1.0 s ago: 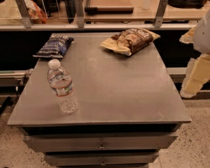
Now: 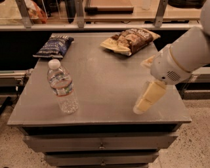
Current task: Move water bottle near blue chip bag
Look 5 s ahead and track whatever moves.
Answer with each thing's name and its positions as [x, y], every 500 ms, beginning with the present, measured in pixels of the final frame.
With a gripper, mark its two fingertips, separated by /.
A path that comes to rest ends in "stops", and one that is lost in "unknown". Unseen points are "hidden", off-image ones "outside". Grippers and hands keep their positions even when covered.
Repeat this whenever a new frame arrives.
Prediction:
clear plastic water bottle: [63, 87] [63, 87] [63, 87] [63, 87] [62, 85] [57, 81] [48, 86] [51, 104] [47, 114] [48, 140] hidden
robot gripper with yellow fingers: [137, 111]/[142, 64] [110, 106]/[120, 61] [83, 101]/[97, 59] [64, 96]/[81, 59] [60, 91]/[76, 63] [68, 81]/[75, 69] [80, 71]/[81, 68] [97, 68]/[98, 66] [109, 71]/[109, 68] [111, 94]/[118, 68] [117, 103]/[126, 61]

